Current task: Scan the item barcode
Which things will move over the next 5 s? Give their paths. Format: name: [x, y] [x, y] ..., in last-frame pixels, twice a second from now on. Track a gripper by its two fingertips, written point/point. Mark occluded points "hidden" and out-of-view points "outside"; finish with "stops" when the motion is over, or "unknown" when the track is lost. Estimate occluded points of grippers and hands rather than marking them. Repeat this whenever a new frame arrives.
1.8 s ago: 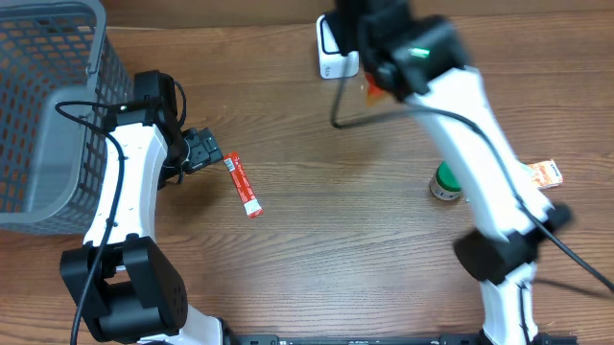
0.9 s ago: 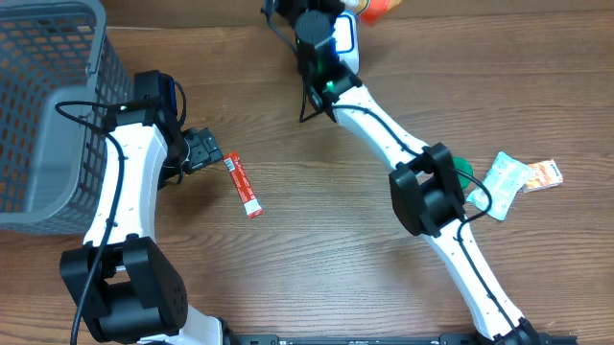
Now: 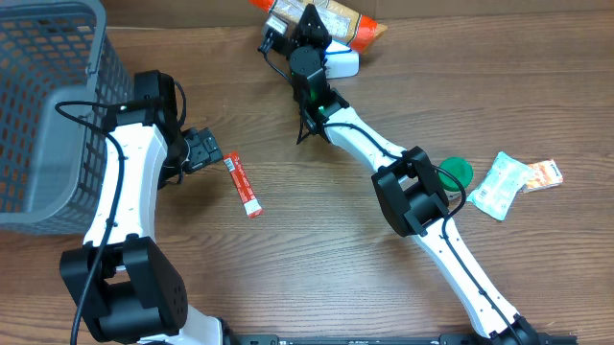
orange-ended spaghetti packet: [319, 13] [341, 9] [366, 79] [389, 166] [410, 185] stops
robot's right gripper: [308, 16]/[310, 14] outside [390, 63]/[396, 61] [386, 157]/[391, 157] [399, 177]/[423, 174] [331, 133]/[358, 131] [262, 161]/[262, 161] [247, 183]/[247, 183] [231, 200]/[231, 200] [261, 198]/[261, 198] [267, 164]/[267, 164]

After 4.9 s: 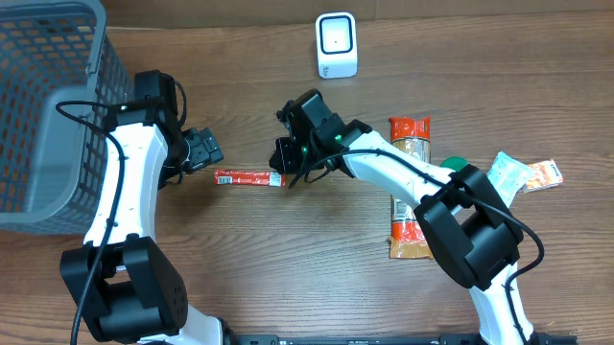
red stick sachet: [249, 178] [249, 178] [249, 178] [258, 178] [279, 179] [296, 184] [313, 189] hidden hidden hidden hidden
robot's right gripper: [270, 166]/[270, 166] [242, 173]/[242, 173] [247, 177]/[247, 177] [260, 180]/[260, 180] [291, 187]/[291, 187] [329, 183]/[329, 183] [317, 196]/[317, 196] [306, 210]/[306, 210] [290, 197]/[290, 197] [284, 175]/[284, 175] [303, 197]/[303, 197]

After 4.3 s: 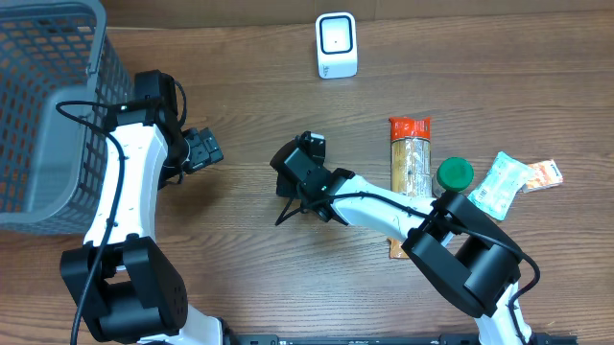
red stick sachet: hidden hidden hidden [327, 178] [327, 178] [327, 178] [327, 178] [327, 178] hidden hidden [349, 120]
robot's right gripper: [289, 176]/[289, 176] [299, 191]/[299, 191] [296, 193]/[296, 193] [298, 170]/[302, 170] [348, 155]/[365, 153] [320, 195]/[336, 190] [323, 199]/[342, 194] [329, 200]/[347, 195] [330, 199]/[340, 196] [349, 187]/[349, 187] [358, 154]/[358, 154]

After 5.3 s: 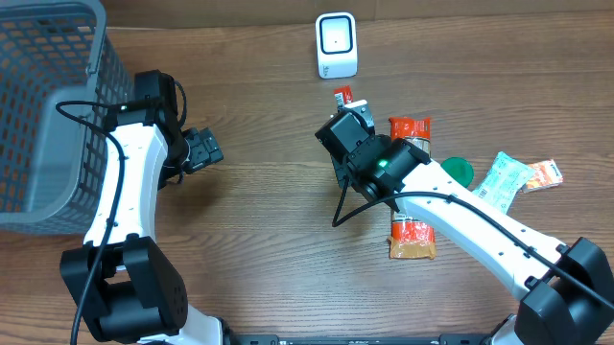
red stick sachet: [349, 120] [351, 111] [353, 102] [353, 63] [353, 41] [354, 44] [354, 46] [356, 44] [358, 36] [357, 16] hidden
robot's right gripper: [358, 155]/[359, 155] [359, 156]/[359, 156] [370, 135]/[370, 135] [376, 52]/[376, 52] [378, 64]/[378, 64] [374, 49]/[374, 49] [370, 62]/[370, 62] [375, 59]/[375, 59] [375, 43]/[375, 43] [367, 48]/[367, 48] [409, 151]/[409, 151]

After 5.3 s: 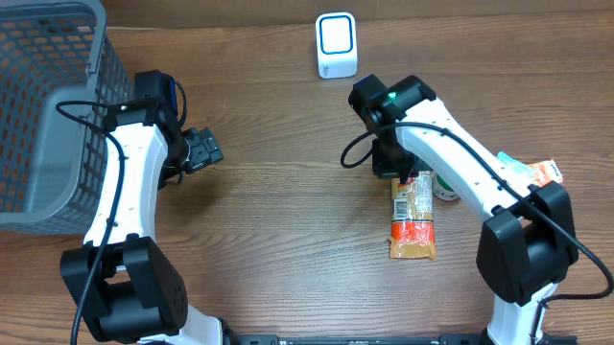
red stick sachet: [410, 151] [411, 171] [414, 174] stops
robot's right gripper: [406, 174]/[406, 174] [408, 192]/[408, 192] [415, 197]/[416, 197] [409, 196]/[424, 196] [401, 172]/[429, 173] [391, 136]/[442, 139] [391, 136]/[442, 139] [391, 136]/[442, 139] [391, 136]/[442, 139] [391, 136]/[442, 139] [383, 110]/[434, 115]

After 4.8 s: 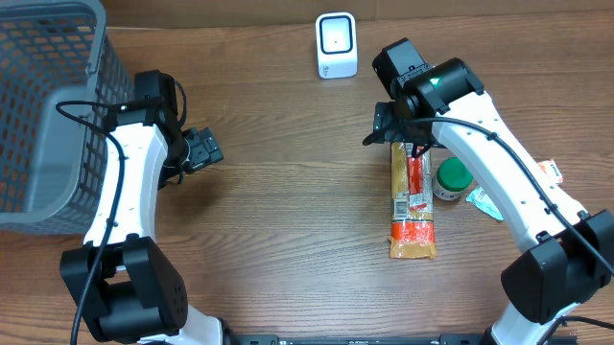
robot's left gripper: [171, 183]/[213, 160] [171, 183]/[213, 160] [171, 183]/[213, 160] [171, 183]/[213, 160] [171, 183]/[213, 160] [171, 183]/[213, 160] [171, 183]/[213, 160] [171, 183]/[213, 160] [171, 183]/[213, 160] [171, 183]/[213, 160] [160, 174]/[204, 149]
robot's right gripper: [389, 133]/[440, 135] [431, 56]/[492, 67] [600, 222]/outside [568, 200]/outside [532, 184]/[577, 177] [478, 184]/[522, 184] [463, 193]/[508, 193] [452, 200]/[504, 190] stops

